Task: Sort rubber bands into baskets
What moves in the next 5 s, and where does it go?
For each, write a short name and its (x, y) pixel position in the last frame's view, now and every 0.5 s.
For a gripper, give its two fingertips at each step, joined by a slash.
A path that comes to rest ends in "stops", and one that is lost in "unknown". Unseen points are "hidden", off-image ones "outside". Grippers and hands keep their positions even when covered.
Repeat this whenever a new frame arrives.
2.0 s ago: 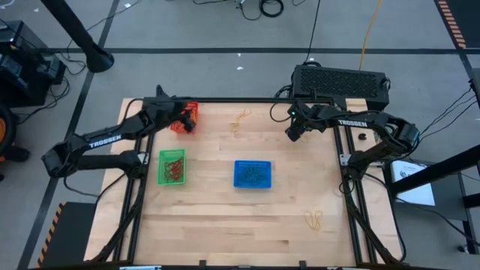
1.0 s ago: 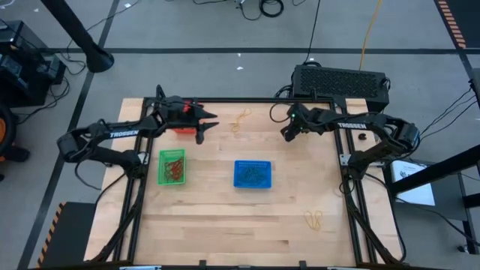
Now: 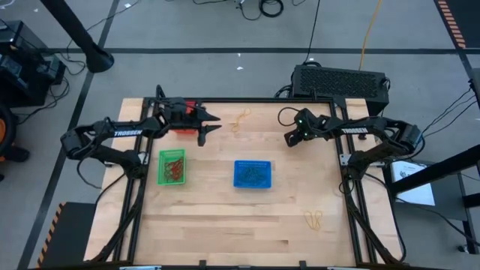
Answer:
yellow rubber band: hidden hidden (251, 135) (250, 139) (249, 143) (249, 143) (249, 144) (247, 139) (245, 133) hidden (187, 119)
robot's left gripper: (220, 120)/(221, 127) (225, 125)/(225, 132) (227, 125)/(228, 132) (240, 133)/(239, 140) (244, 138)/(244, 145) (250, 137)/(250, 144) (250, 137)/(250, 144) (249, 141)/(249, 141) (230, 119)/(230, 119) (185, 106)/(185, 106) (180, 106)/(182, 107)
robot's right gripper: (293, 139)/(297, 137) (276, 129)/(276, 129) (254, 129)/(254, 129) (248, 137)/(248, 137) (249, 141)/(249, 141) (250, 142)/(250, 142) (250, 144)/(250, 144) (250, 143)/(250, 143) (250, 144)/(251, 143) (254, 148)/(254, 147) (254, 148)/(254, 147)

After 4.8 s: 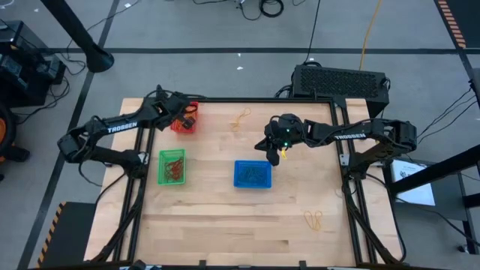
yellow rubber band: (241, 120) (241, 120) (241, 120) (241, 120) (241, 120) hidden hidden hidden (189, 119) stops
robot's left gripper: (181, 106)/(181, 106) (180, 108)/(182, 110) (180, 108)/(183, 111) (206, 108)/(210, 113) (230, 120)/(233, 125) (236, 119)/(240, 124) (234, 123)/(236, 125) (233, 124)/(233, 124) (213, 112)/(213, 112) (181, 109)/(181, 109) (189, 114)/(189, 114)

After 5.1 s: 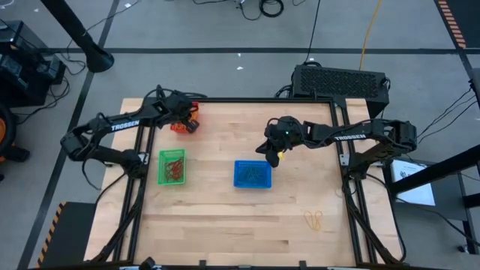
yellow rubber band: (313, 221) (313, 221) (313, 221) (313, 221) (313, 221) (314, 221) (314, 221) (304, 220) (291, 219) (277, 218) (261, 214)
robot's left gripper: (190, 114)/(190, 114) (186, 110)/(190, 114) (211, 125)/(213, 131) (226, 159)/(223, 167) (222, 160)/(219, 167) (221, 159)/(219, 166) (222, 159)/(219, 166) (221, 159)/(218, 166) (223, 162)/(220, 169) (237, 195)/(232, 201) (242, 204)/(237, 211)
robot's right gripper: (255, 151)/(256, 150) (255, 153)/(256, 152) (254, 165)/(254, 164) (289, 210)/(289, 209) (313, 214)/(314, 213) (314, 220)/(318, 217) (312, 225)/(319, 221) (322, 232)/(322, 232) (297, 227)/(297, 227) (280, 220)/(280, 220) (261, 219)/(261, 219)

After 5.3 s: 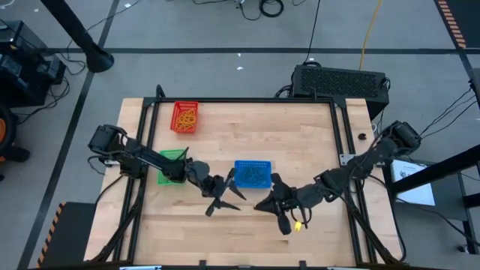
yellow rubber band: (254, 207) (251, 197) (251, 193) (252, 192) (245, 182) (212, 138) (186, 117) stops
robot's left gripper: (245, 201)/(240, 210) (253, 189)/(247, 206) (257, 190)/(253, 203) (256, 193)/(256, 193) (251, 183)/(251, 183) (219, 137)/(219, 137) (186, 97)/(186, 97) (184, 101)/(184, 101) (185, 106)/(185, 106) (180, 101)/(185, 106) (172, 106)/(179, 115)
robot's right gripper: (255, 210)/(255, 210) (251, 199)/(251, 199) (250, 194)/(250, 194) (250, 194)/(250, 194) (255, 193)/(257, 185) (259, 205)/(260, 195) (257, 210)/(258, 200) stops

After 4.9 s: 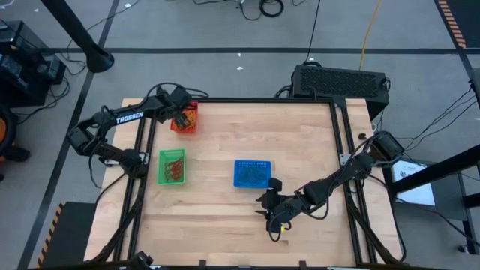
robot's left gripper: (173, 105)/(180, 114) (183, 113)/(188, 122) (199, 127)/(201, 138) (196, 134)/(196, 147) (191, 132)/(192, 145) (193, 138)/(193, 149) stops
robot's right gripper: (255, 211)/(256, 201) (253, 202)/(254, 192) (256, 171)/(257, 161) (267, 155)/(269, 145) (289, 138)/(291, 134) (299, 142)/(299, 142) (295, 152)/(295, 152) (298, 159)/(298, 159) stops

